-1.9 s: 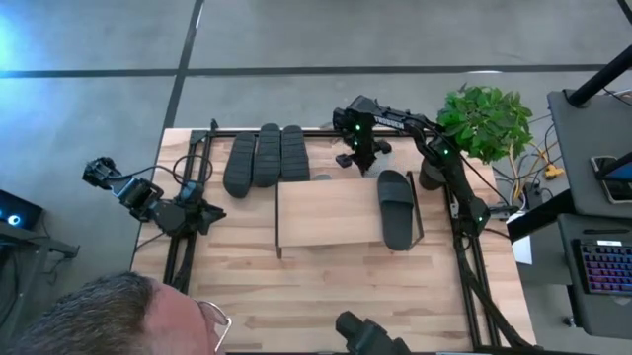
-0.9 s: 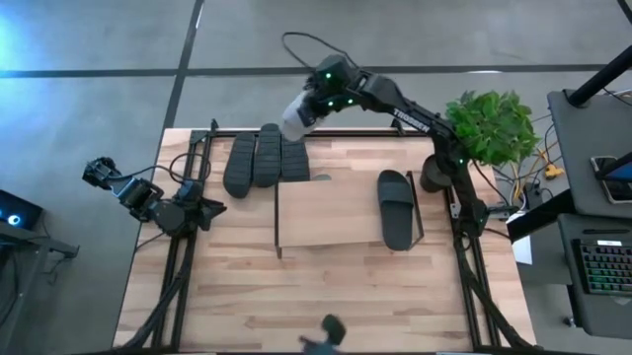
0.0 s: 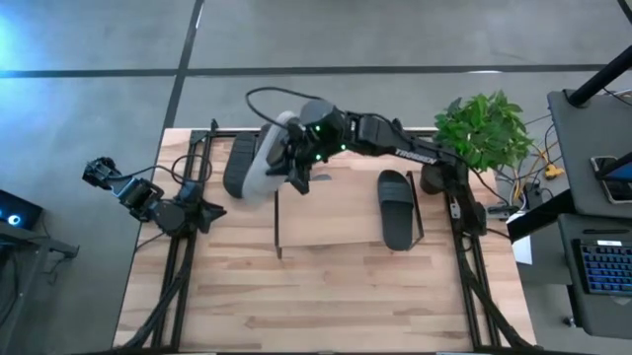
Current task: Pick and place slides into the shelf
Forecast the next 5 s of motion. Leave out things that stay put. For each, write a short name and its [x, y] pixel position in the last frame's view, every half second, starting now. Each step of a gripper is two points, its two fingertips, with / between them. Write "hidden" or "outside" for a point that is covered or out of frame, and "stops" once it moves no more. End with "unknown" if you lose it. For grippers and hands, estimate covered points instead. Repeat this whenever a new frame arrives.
light gray slide: [270, 158] [291, 227] [349, 268] [371, 314] [369, 312] [367, 309] [366, 308] [365, 308] [365, 308] [360, 296] [347, 271]
robot's right gripper: [268, 172]/[268, 172] [289, 240]/[289, 240] [340, 287]/[340, 287] [363, 324]/[363, 324] [365, 325]/[365, 325] [366, 326]/[365, 315] [367, 328]/[370, 315] [357, 337]/[357, 335] [378, 345]/[378, 345] [398, 326]/[398, 326] [375, 270]/[375, 270]

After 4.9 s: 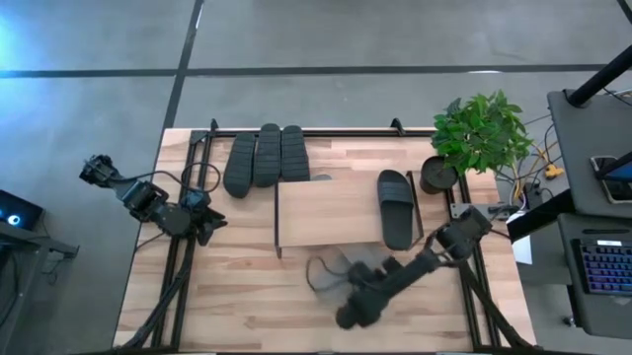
light gray slide: [349, 273] [343, 262] [345, 257] [347, 251] [352, 242] [356, 234] [359, 227] stops
robot's left gripper: [224, 218]/[226, 223] [224, 218]/[226, 223] [224, 218]/[226, 223] [224, 219]/[226, 224] [224, 219]/[226, 224] [224, 219]/[227, 224] [225, 220]/[228, 225] [233, 224]/[235, 229] [236, 226]/[238, 231] [241, 229]/[244, 233] [243, 230]/[246, 235]
robot's right gripper: [380, 277]/[380, 277] [371, 286]/[371, 286] [330, 305]/[330, 304] [313, 297]/[313, 297] [339, 271]/[339, 271] [343, 275]/[343, 275] [329, 264]/[329, 264] [314, 158]/[314, 158] [319, 155]/[319, 155] [319, 167]/[319, 167] [320, 186]/[320, 186]

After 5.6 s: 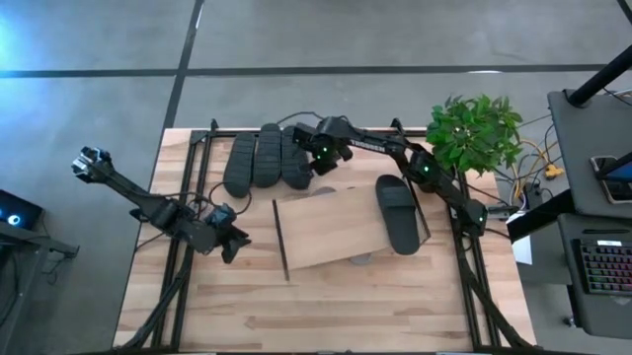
robot's left gripper: [248, 236]/[250, 240] [249, 264]/[249, 270] [258, 310]/[258, 310] [292, 296]/[292, 296] [287, 272]/[287, 273] [285, 267]/[285, 267] [292, 282]/[292, 283] [306, 281]/[306, 281] [303, 258]/[303, 258] [312, 288]/[312, 288] [315, 269]/[315, 269]
robot's right gripper: [322, 174]/[322, 174] [319, 159]/[319, 159] [321, 149]/[321, 149] [324, 153]/[324, 153] [344, 194]/[344, 194] [346, 230]/[346, 230] [362, 256]/[362, 256] [397, 288]/[397, 288] [414, 321]/[414, 321] [421, 319]/[421, 319] [426, 318]/[426, 317]

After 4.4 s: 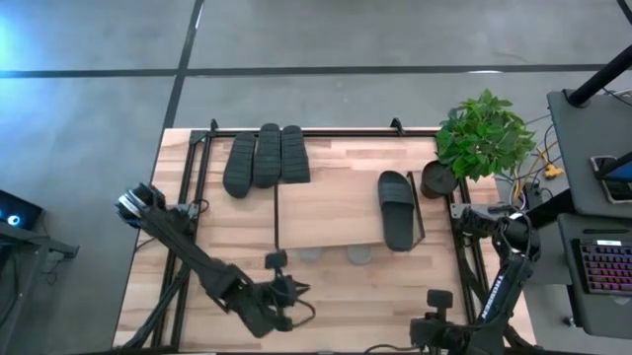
robot's left gripper: [309, 285]/[309, 286] [316, 271]/[316, 272] [316, 262]/[316, 262] [313, 259]/[313, 259] [325, 259]/[325, 259] [314, 245]/[314, 245] [319, 247]/[319, 247] [310, 246]/[310, 246] [307, 254]/[307, 254] [309, 244]/[309, 244] [310, 247]/[310, 247]
robot's right gripper: [420, 320]/[420, 320] [426, 317]/[426, 317] [426, 318]/[426, 317] [426, 317]/[426, 317] [426, 317]/[426, 317] [426, 315]/[426, 315] [426, 313]/[426, 313] stops

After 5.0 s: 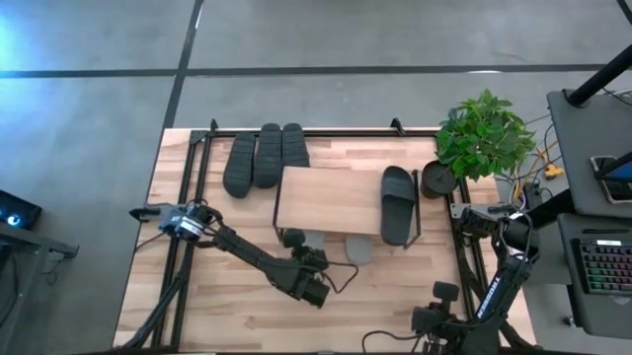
robot's left gripper: [310, 247]/[310, 247] [321, 253]/[321, 253] [328, 256]/[328, 256] [315, 253]/[315, 253] [320, 245]/[320, 245] [327, 266]/[327, 266] [320, 269]/[320, 269] [323, 259]/[323, 259] [332, 255]/[332, 255] [283, 166]/[283, 166] [265, 128]/[273, 133]
robot's right gripper: [426, 308]/[426, 308] [424, 307]/[424, 307] [424, 307]/[424, 307] [424, 307]/[424, 307] [424, 307]/[424, 307] [425, 307]/[425, 307] [425, 305]/[425, 305] [426, 304]/[426, 304] [415, 297]/[415, 296] [402, 246]/[402, 246] [399, 217]/[402, 211]

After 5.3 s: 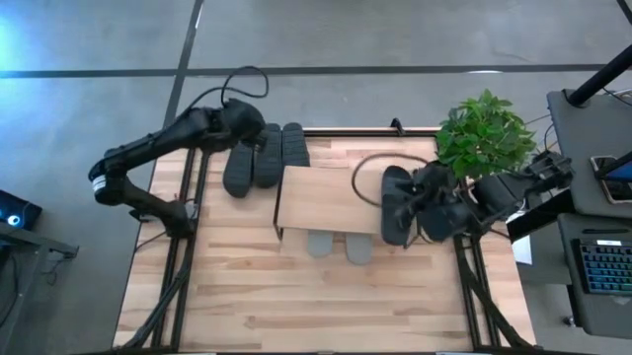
black slide with ridged sole: [268, 156] [268, 156] [268, 156] [270, 157] [273, 160] stops
robot's left gripper: [236, 122]/[247, 127] [224, 136]/[233, 138] [227, 143]/[236, 144] [237, 149]/[244, 148] [241, 157]/[248, 156] [248, 155]/[251, 154] [248, 153]/[248, 153] [236, 132]/[236, 132] [223, 154]/[226, 156] [226, 180]/[232, 188] [235, 187]/[239, 195]
robot's right gripper: [387, 195]/[395, 186] [378, 175]/[389, 168] [372, 174]/[383, 167] [369, 177]/[379, 170] [369, 176]/[380, 169] [371, 174]/[382, 167] [371, 173]/[382, 165] [372, 173]/[382, 165] [371, 179]/[380, 169] [374, 180]/[383, 171] [374, 191]/[383, 181]

